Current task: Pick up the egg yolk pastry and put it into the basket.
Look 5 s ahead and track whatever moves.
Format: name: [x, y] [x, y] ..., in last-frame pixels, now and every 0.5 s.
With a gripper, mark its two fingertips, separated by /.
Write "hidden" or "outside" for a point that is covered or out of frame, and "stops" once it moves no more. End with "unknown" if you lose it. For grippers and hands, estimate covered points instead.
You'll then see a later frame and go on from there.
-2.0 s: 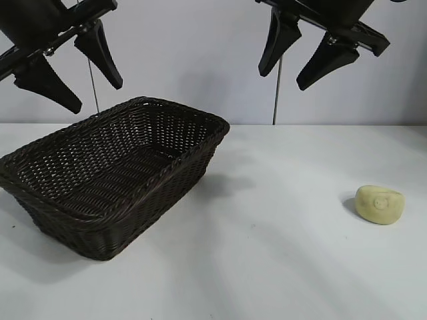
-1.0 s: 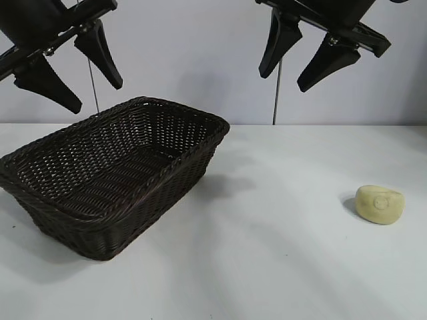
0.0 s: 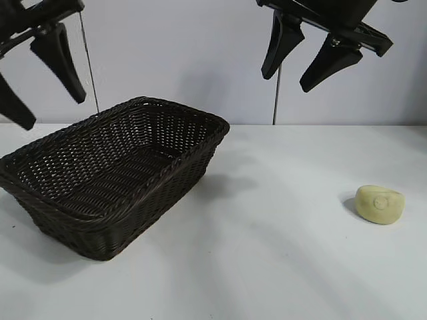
dark wicker basket: [113, 175] [113, 175] [113, 175] [113, 175] [114, 175] [122, 176] [149, 177] [166, 182] [171, 180] [171, 189] [171, 190]
robot's left gripper: [45, 133]/[81, 116] [4, 183]/[44, 160] outside/[29, 182] outside/[35, 193] [20, 244]/[52, 219] [35, 232]/[42, 227] [63, 199]/[70, 194] [78, 185]/[85, 183] [91, 186]/[97, 185] [92, 185]/[106, 181] [77, 168]/[107, 160]

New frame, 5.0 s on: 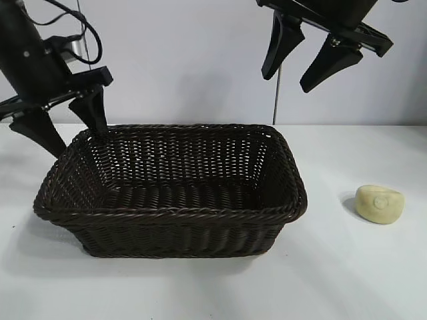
yellow egg yolk pastry: [379, 204] [379, 204] [379, 204] [379, 204] [379, 204] [379, 204] [379, 204] [379, 204] [380, 196] [385, 127] [357, 97]
robot's left gripper: [77, 163]/[107, 155] [89, 108]/[119, 94] [126, 124]/[156, 111] [126, 125]/[156, 111] [128, 114]/[157, 100] stops
robot's right gripper: [268, 86]/[294, 96] [268, 86]/[294, 95] [267, 84]/[293, 93] [267, 84]/[293, 93] [290, 87]/[317, 96] [384, 103]/[414, 109] [391, 167]/outside [374, 211]/[409, 217] [385, 220]/[393, 221] [387, 137]/[394, 139] [354, 107]/[360, 109]

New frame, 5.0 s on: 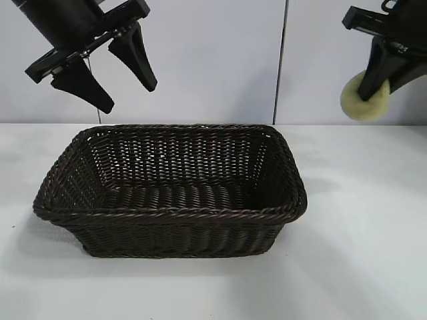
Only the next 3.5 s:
yellow egg yolk pastry: [365, 96] [267, 111] [234, 144] [224, 196] stops
robot's right gripper: [361, 107]/[367, 109] [264, 121]/[271, 122] [230, 153]/[237, 154] [209, 166]/[238, 171] [209, 109]/[240, 115] [271, 85]/[299, 91] [262, 81]/[291, 90] [262, 81]/[290, 90]

